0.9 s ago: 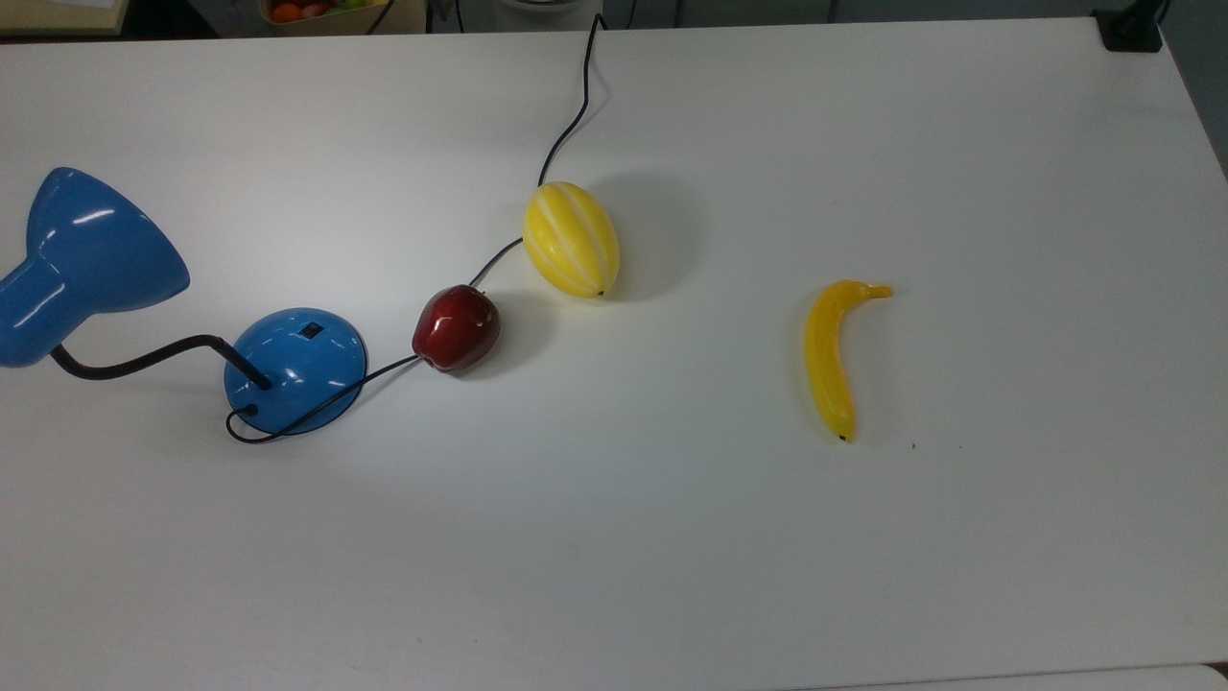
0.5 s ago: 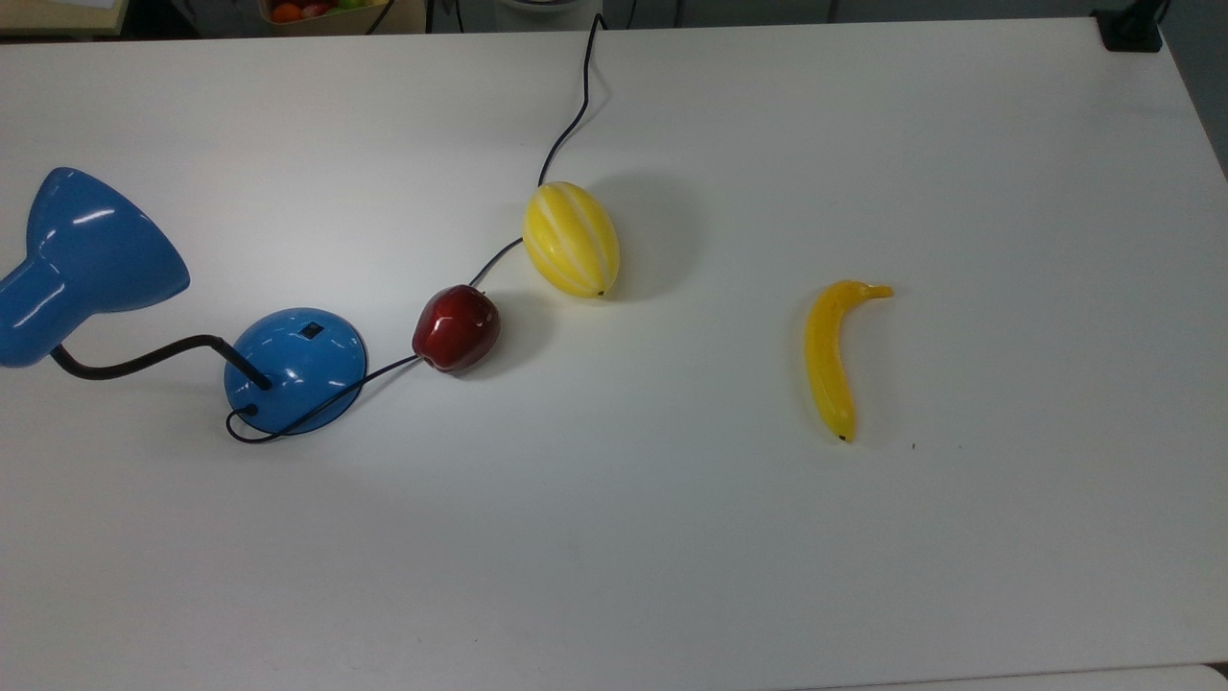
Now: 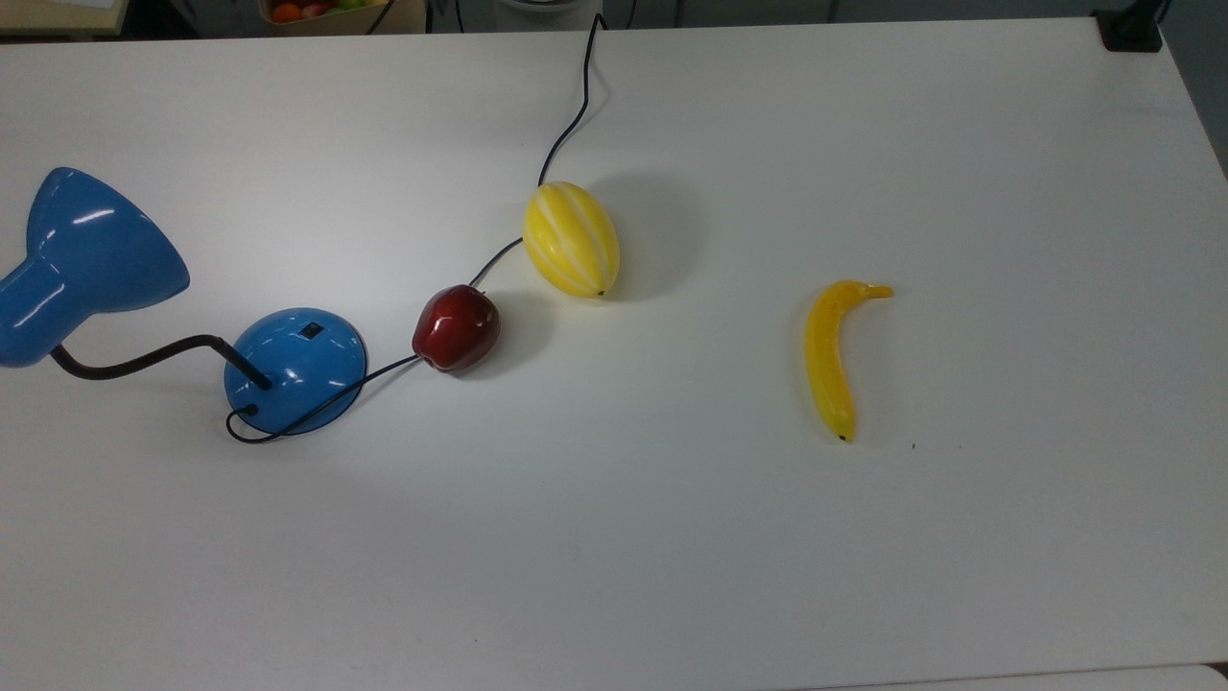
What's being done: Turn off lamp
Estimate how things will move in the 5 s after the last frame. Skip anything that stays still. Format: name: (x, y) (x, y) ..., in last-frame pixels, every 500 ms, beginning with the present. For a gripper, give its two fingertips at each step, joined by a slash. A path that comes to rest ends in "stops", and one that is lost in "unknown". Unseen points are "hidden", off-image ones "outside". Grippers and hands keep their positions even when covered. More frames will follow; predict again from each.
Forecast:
gripper: outside/(437, 15) outside/(429, 15) outside/(429, 15) outside/(428, 15) outside/(404, 15) (297, 70)/(373, 94) (289, 116)/(307, 123) (280, 186)/(289, 190) (281, 251)/(289, 255) (288, 305)/(296, 310) (303, 321)/(312, 326)

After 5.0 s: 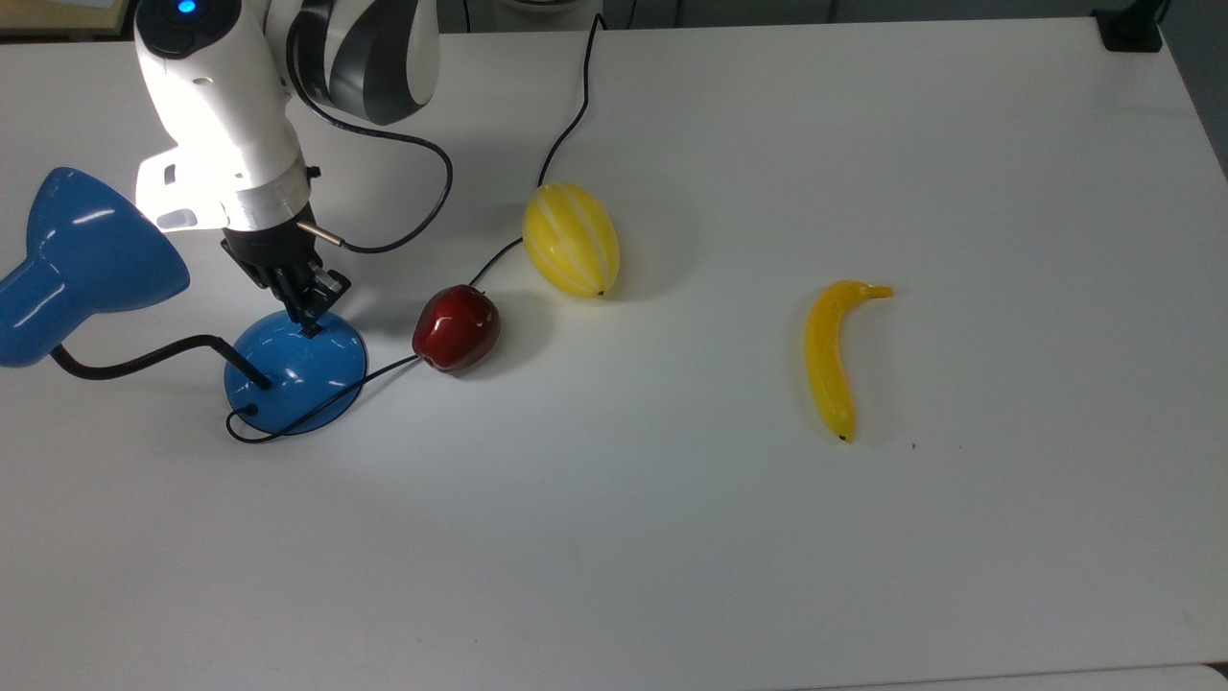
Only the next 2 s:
gripper: (306, 324)/(314, 329) (317, 331)/(326, 337) (323, 328)/(332, 334) (320, 313)/(331, 320) (334, 176)/(349, 183)

